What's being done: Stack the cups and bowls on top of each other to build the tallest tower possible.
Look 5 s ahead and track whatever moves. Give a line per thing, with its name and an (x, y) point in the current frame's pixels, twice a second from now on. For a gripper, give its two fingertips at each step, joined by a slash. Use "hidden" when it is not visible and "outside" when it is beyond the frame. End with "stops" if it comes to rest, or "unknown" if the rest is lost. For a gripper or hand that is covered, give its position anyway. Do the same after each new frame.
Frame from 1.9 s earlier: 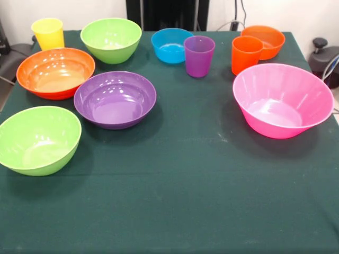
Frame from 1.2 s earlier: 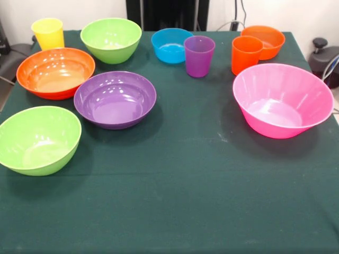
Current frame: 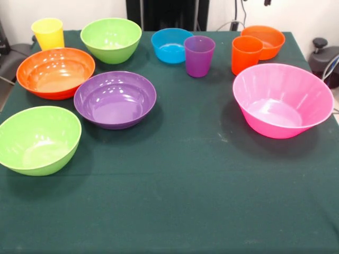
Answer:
robot gripper: (245, 1)/(267, 5) (244, 3)/(266, 8) (244, 5)/(265, 9) (237, 10)/(257, 14) (235, 12)/(255, 17) (238, 14)/(257, 18) (238, 15)/(258, 20) (238, 19)/(258, 24) (238, 24)/(258, 28) (239, 25)/(258, 29) (240, 26)/(259, 30)

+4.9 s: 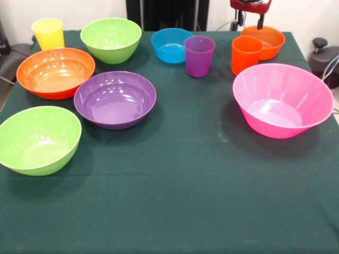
small orange bowl: (263, 42) (263, 42) (260, 36) (262, 28) stops

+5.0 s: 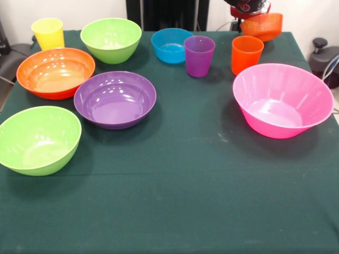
robot gripper: (240, 26)/(260, 30) (240, 26)/(260, 30) (240, 26)/(260, 30) (240, 26)/(260, 30) (240, 26)/(260, 30) (240, 26)/(260, 30) (240, 27)/(260, 30) (239, 29)/(259, 31) (236, 32)/(255, 33) (233, 33)/(252, 34) (227, 32)/(246, 35)

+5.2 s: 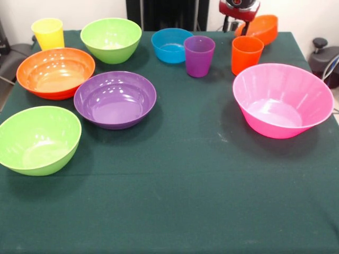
small orange bowl: (257, 31) (247, 27) (244, 25) (242, 26) (240, 27) (240, 27) (241, 28) (241, 30) (240, 29) (240, 29) (239, 32)
robot gripper: (225, 32)/(243, 35) (218, 31)/(237, 33) (214, 30)/(233, 33) (214, 30)/(230, 34) (217, 31)/(226, 34) (217, 31)/(226, 34) (217, 31)/(225, 34) (217, 32)/(225, 34) (216, 32)/(224, 34) stops

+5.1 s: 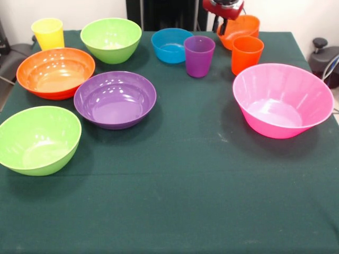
small orange bowl: (238, 33) (239, 34) (240, 37) (234, 35) (228, 34) (234, 33) (235, 30) (239, 27) (234, 30) (226, 39) (232, 54)
orange cup: (246, 55) (246, 55) (246, 55) (248, 56) (250, 56) (252, 56) (251, 55) (253, 60) (253, 69) stops
robot gripper: (214, 32)/(221, 35) (215, 33)/(221, 35) (217, 29)/(222, 31) (214, 22)/(219, 24) (211, 17)/(217, 19) (216, 16)/(222, 19) (217, 13)/(223, 15) (220, 9)/(226, 12) (215, 11)/(221, 13) (207, 20)/(213, 23) (210, 36)/(216, 39)

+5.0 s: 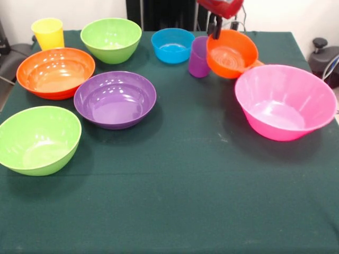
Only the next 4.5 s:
small orange bowl: (232, 54) (238, 71) (246, 84) (249, 87) (254, 91) (277, 100) (301, 98) (317, 100) (321, 100) (315, 98)
orange cup: (251, 70) (258, 69) (258, 71) (261, 70) stops
purple cup: (203, 57) (211, 65) (223, 71) (227, 71) (230, 71) stops
large pink bowl: (286, 102) (303, 115) (317, 124) (322, 127) (328, 131) (337, 138) (338, 139) stops
robot gripper: (210, 36)/(216, 39) (215, 55)/(220, 58) (222, 65)/(228, 69) (227, 67)/(233, 71) (233, 71)/(239, 75) (258, 80)/(265, 84) (282, 80)/(289, 84) (292, 85)/(299, 89) (295, 86)/(302, 89) (286, 87)/(293, 89)

